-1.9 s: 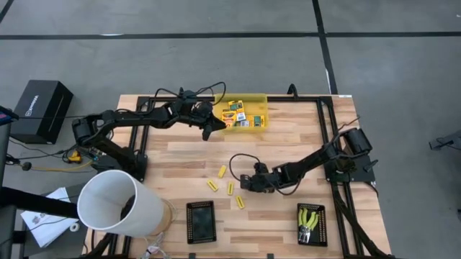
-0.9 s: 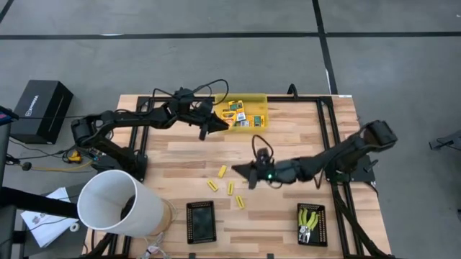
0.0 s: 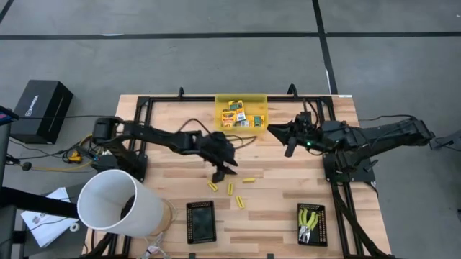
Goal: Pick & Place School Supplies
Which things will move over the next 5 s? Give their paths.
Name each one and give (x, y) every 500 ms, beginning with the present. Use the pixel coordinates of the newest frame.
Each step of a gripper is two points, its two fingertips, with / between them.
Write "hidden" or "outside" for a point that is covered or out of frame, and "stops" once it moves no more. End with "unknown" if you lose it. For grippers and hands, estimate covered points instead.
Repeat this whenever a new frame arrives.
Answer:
yellow eraser: (249, 181) (249, 181) (249, 181) (249, 181) (249, 181) (249, 181) (249, 178) (249, 175) (222, 183) (204, 208) (199, 219)
robot's left gripper: (238, 165)/(237, 173) (247, 172)/(247, 180) (247, 174)/(247, 182) (246, 177)/(246, 184) (246, 174)/(246, 182) (247, 179)/(247, 186) (247, 178)/(247, 179) (247, 174)/(247, 175) (220, 180)/(219, 181) (203, 205)/(201, 205) (198, 216)/(197, 217)
robot's right gripper: (268, 128)/(268, 127) (265, 137)/(266, 136) (265, 139)/(266, 137) (264, 137)/(265, 136) (264, 137)/(265, 135) (264, 137)/(265, 135) stops

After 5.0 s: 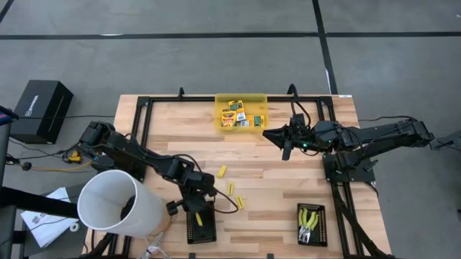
robot's left gripper: (198, 216)/(197, 217) (202, 216)/(197, 218) (208, 207)/(202, 212) (224, 179)/(224, 179) (223, 175)/(223, 175) (224, 171)/(224, 171) (222, 169)/(222, 169) (216, 172)/(216, 172) (223, 166)/(223, 166) (223, 173)/(223, 173) (224, 172)/(224, 172)

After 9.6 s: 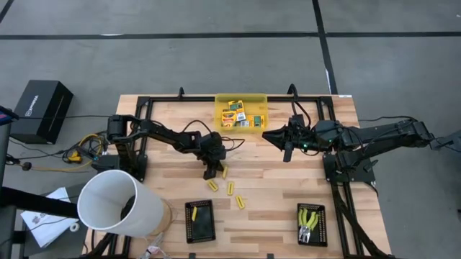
robot's left gripper: (222, 171)/(222, 171) (219, 167)/(219, 167) (214, 154)/(216, 157) (218, 161)/(222, 165) (225, 163)/(222, 171) (220, 164)/(214, 170) (228, 166)/(222, 171) (230, 166)/(224, 170) (226, 165)/(220, 170) (228, 168)/(222, 171) (230, 169)/(223, 172)

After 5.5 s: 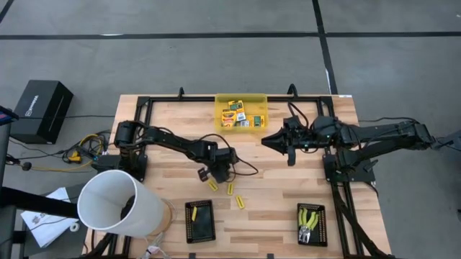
yellow eraser: hidden hidden (204, 164) (199, 209) (201, 221) (202, 229) stops
robot's left gripper: (227, 170)/(224, 172) (230, 156)/(230, 157) (204, 164)/(204, 166) (197, 208)/(196, 209) (204, 220)/(202, 223) (210, 204)/(206, 212) (218, 174)/(217, 176) (207, 176)/(207, 176) (213, 178)/(213, 178) (211, 186)/(211, 186) (216, 184)/(216, 184)
robot's right gripper: (262, 142)/(262, 140) (262, 140)/(262, 138) (262, 133)/(262, 131) (262, 132)/(262, 130) (262, 140)/(262, 138) stops

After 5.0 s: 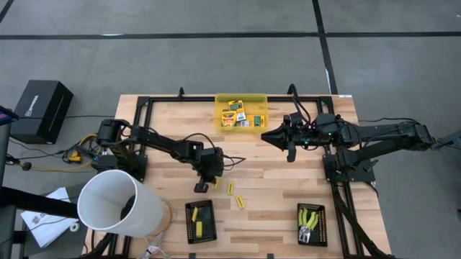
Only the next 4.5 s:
robot's left gripper: (216, 184)/(216, 184) (211, 183)/(211, 183) (208, 183)/(208, 183) (215, 178)/(215, 178) (215, 180)/(215, 180) (215, 180)/(215, 180) (212, 181)/(212, 181) (208, 178)/(208, 178) (210, 171)/(211, 171) (209, 168)/(215, 172)

